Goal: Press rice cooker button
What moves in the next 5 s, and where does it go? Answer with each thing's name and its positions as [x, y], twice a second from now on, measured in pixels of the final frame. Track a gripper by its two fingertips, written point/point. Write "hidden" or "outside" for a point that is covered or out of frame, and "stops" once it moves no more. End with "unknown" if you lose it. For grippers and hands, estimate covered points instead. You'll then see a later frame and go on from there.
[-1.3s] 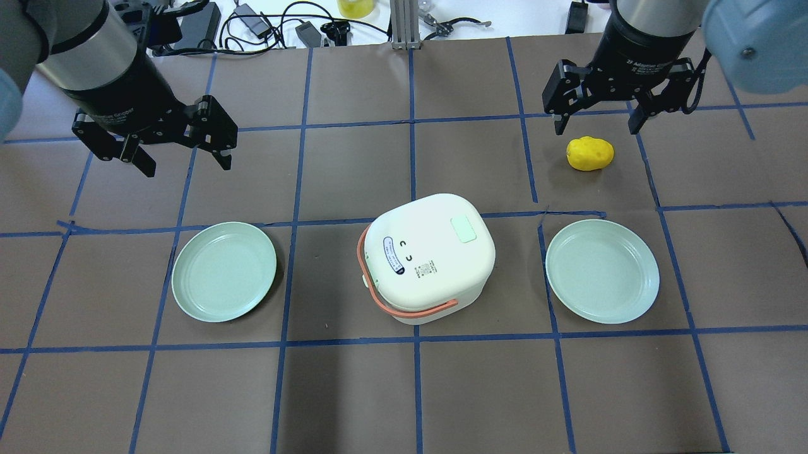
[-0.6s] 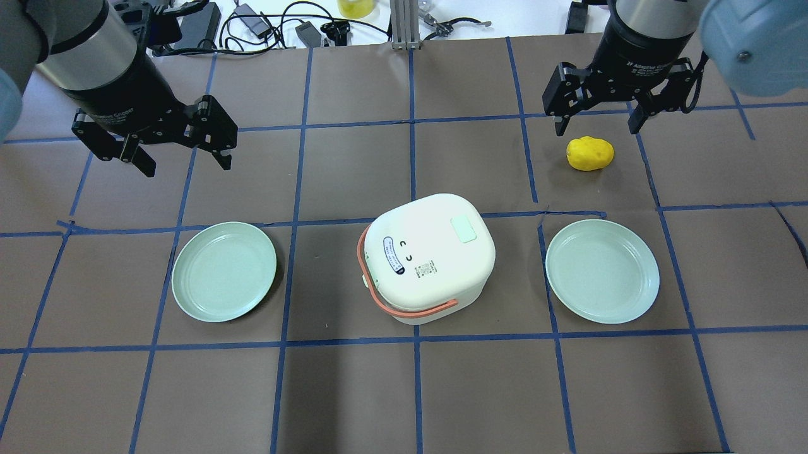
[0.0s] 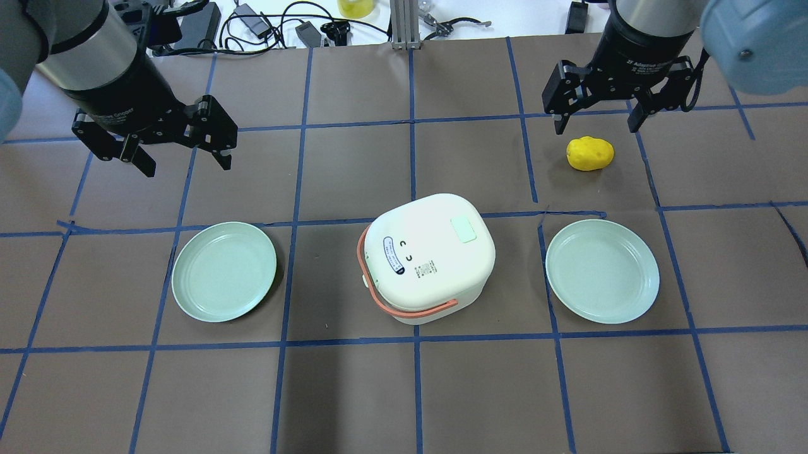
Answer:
robot's right gripper: [562, 128]/[630, 126] [562, 129]/[630, 128] [556, 131]/[623, 131] [515, 151]/[564, 147] [495, 177]/[502, 177] [482, 196]/[482, 196] [473, 207]/[473, 207] [463, 213]/[464, 213] [463, 222]/[464, 222] [463, 223]/[464, 223] [460, 200]/[461, 200]

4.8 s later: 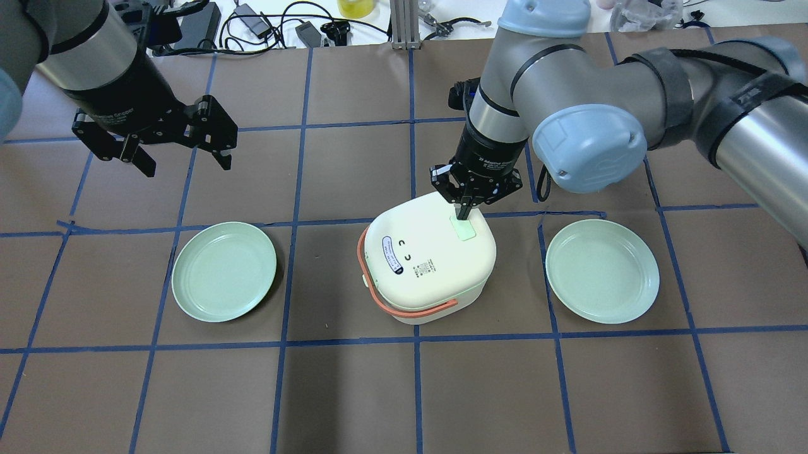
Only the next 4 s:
robot's right gripper: [462, 215]/[462, 215] [451, 174]/[464, 175] [436, 131]/[497, 141] [480, 129]/[547, 134] [514, 119]/[582, 123] [543, 112]/[611, 112] [566, 107]/[634, 108] [574, 111]/[644, 111] [575, 112]/[645, 113]

